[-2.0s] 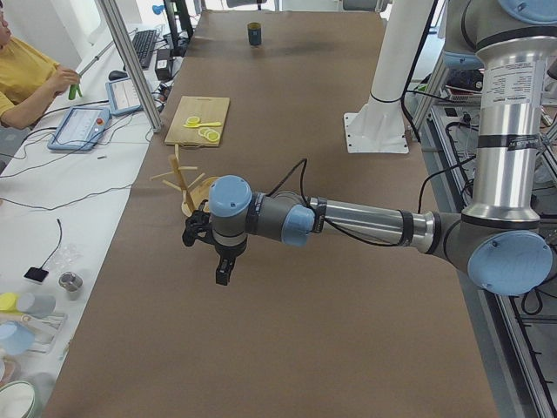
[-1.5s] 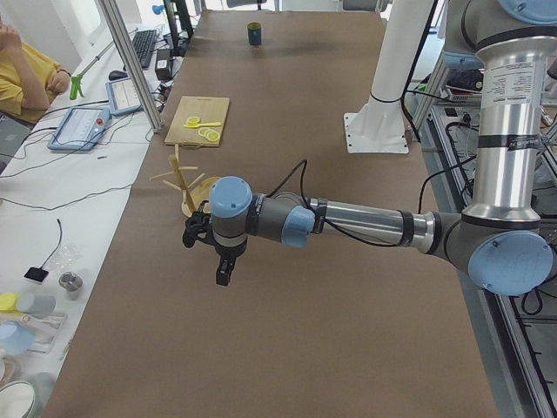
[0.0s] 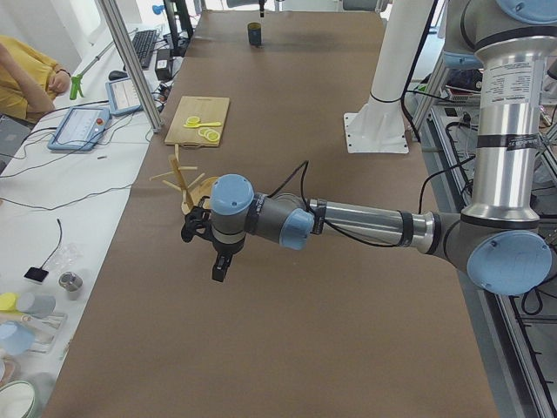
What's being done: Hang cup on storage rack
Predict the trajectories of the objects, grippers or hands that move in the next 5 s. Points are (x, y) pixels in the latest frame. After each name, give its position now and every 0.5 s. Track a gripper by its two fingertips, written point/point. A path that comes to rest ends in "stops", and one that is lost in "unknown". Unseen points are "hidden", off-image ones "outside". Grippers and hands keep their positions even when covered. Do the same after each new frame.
dark blue cup with yellow interior: (254, 34) (254, 34) (254, 34) (253, 34) (253, 34) (252, 34) (254, 46) (267, 78) (277, 104) (279, 112) (282, 121)
left gripper: (217, 281)/(218, 277) (218, 281)/(220, 277) (219, 281)/(221, 277) (220, 282)/(222, 278) (221, 283)/(223, 279) (223, 285)/(224, 280) (223, 284)/(225, 280) (224, 283)/(225, 279) (225, 278)/(227, 273) (228, 264)/(229, 259) (231, 250)/(232, 245)
right gripper: (261, 17)/(263, 17) (259, 21)/(260, 19) (256, 24)/(257, 22) (254, 25)/(256, 23) (253, 26)/(254, 24) (251, 27)/(253, 25) (253, 39)/(254, 37) (264, 70)/(267, 67) (274, 93)/(275, 90) (275, 96)/(272, 92) (276, 100)/(270, 93)

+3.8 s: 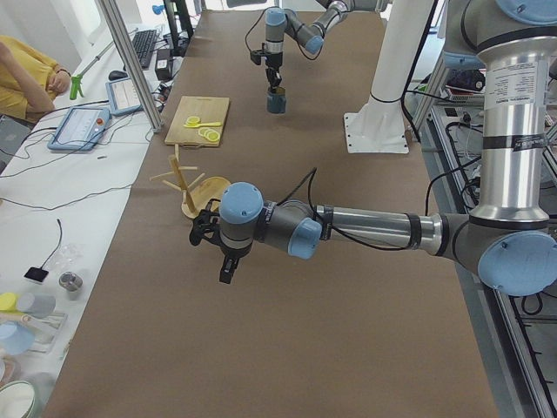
dark blue cup with yellow interior: (276, 100) (278, 109) (281, 117) (283, 124) stops
left gripper: (224, 283)/(225, 279) (227, 269)/(228, 265) (229, 255)/(231, 250) (237, 233)/(239, 228) (255, 190)/(258, 186) (274, 147)/(278, 144) (276, 139)/(281, 136) (275, 138)/(282, 134) (276, 135)/(283, 132) (279, 132)/(286, 128) (281, 129)/(286, 125)
right gripper: (273, 91)/(276, 89) (275, 95)/(273, 91) (276, 99)/(271, 93) (274, 95)/(267, 88) (266, 75)/(259, 67) (257, 55)/(251, 47) (256, 47)/(250, 39) (256, 42)/(250, 34) stops

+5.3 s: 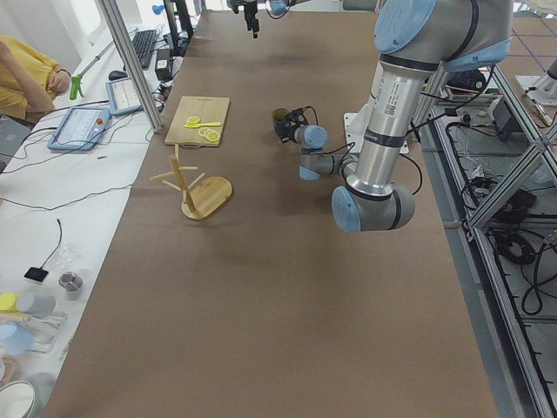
dark blue cup with yellow interior: (281, 122) (273, 116) (247, 116) (212, 118) (189, 118) (182, 122) (182, 128) (182, 135) (180, 141) (179, 148) (177, 154)
left gripper: (283, 127)/(285, 125) (277, 123)/(280, 121) (254, 122)/(256, 119) (222, 121)/(223, 119) (200, 115)/(202, 112) (194, 117)/(196, 114) (194, 123)/(196, 120) (193, 129)/(196, 126) (192, 137)/(195, 134) (191, 145)/(193, 141) (189, 150)/(192, 146)

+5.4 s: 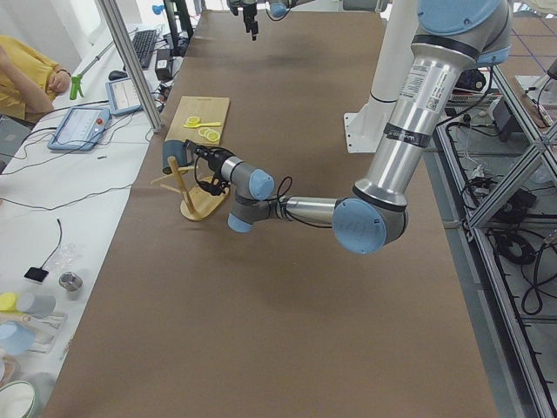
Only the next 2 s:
left gripper: (184, 147)/(190, 141) (210, 161)/(216, 156) (212, 194)/(218, 191) (201, 237)/(207, 237) (196, 273)/(200, 272)
right gripper: (254, 40)/(248, 32) (255, 41)/(249, 33) (253, 35)/(249, 29) (250, 26)/(249, 21) (249, 15)/(251, 13)

